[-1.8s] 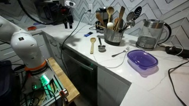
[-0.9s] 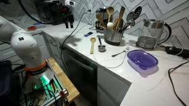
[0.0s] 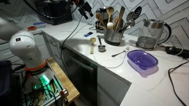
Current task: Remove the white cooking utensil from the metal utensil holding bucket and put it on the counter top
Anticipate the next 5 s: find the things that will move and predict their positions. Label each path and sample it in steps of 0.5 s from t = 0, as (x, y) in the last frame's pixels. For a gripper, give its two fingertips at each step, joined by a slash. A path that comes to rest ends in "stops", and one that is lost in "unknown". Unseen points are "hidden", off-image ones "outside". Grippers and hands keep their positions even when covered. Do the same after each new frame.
white cooking utensil: (111, 31) (111, 31) (111, 31) (111, 31) (111, 31) (111, 31) (111, 31) (111, 30) (111, 29) (111, 27) (111, 23)
gripper: (93, 16)/(88, 19) (101, 16)/(96, 20) (105, 18)/(101, 22) (105, 18)/(101, 22) (107, 18)/(102, 22) (110, 19)/(105, 23) (112, 22)/(108, 25) (112, 24)/(109, 25) (112, 24)/(111, 25) (112, 22)/(112, 22) (112, 17)/(112, 18)

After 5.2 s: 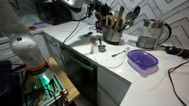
white cooking utensil: (111, 20) (112, 12) (110, 9) (107, 9) (104, 9) (101, 10) (94, 17) (86, 24) (83, 33) (84, 40) (86, 43)
gripper: (112, 14)/(112, 15) (112, 6)/(112, 7) (111, 3)/(110, 4) (109, 6)/(108, 7) (107, 6)/(107, 6) (103, 3)/(103, 3) (97, 8)/(96, 8) (90, 22)/(90, 22) (86, 34)/(85, 34) (86, 41)/(86, 40) (87, 44)/(86, 43)

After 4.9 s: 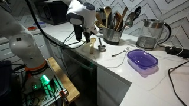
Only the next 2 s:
gripper: (86, 43)/(86, 42) (88, 46)/(87, 42) (92, 43)/(88, 37) (92, 30)/(86, 27) (92, 21)/(85, 20)

